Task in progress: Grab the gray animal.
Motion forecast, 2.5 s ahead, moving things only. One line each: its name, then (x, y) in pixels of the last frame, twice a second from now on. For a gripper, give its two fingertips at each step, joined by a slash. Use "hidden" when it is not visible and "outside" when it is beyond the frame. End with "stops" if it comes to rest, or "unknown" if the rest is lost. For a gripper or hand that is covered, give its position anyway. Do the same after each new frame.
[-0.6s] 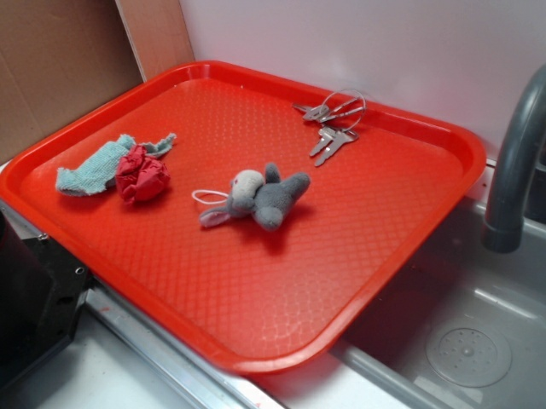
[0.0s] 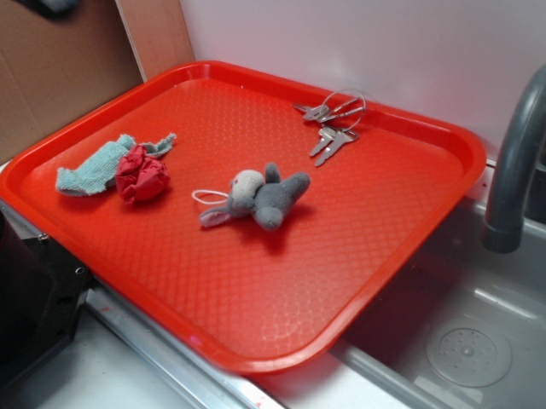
gray plush animal: (257, 199) (257, 199) (256, 207) (247, 211) (174, 136) (57, 30)
robot's right gripper: outside/(74, 10) (198, 75)/(218, 100) (278, 165)/(273, 211) (277, 209)/(266, 253) (223, 150)/(225, 182) (83, 2)/(105, 9)

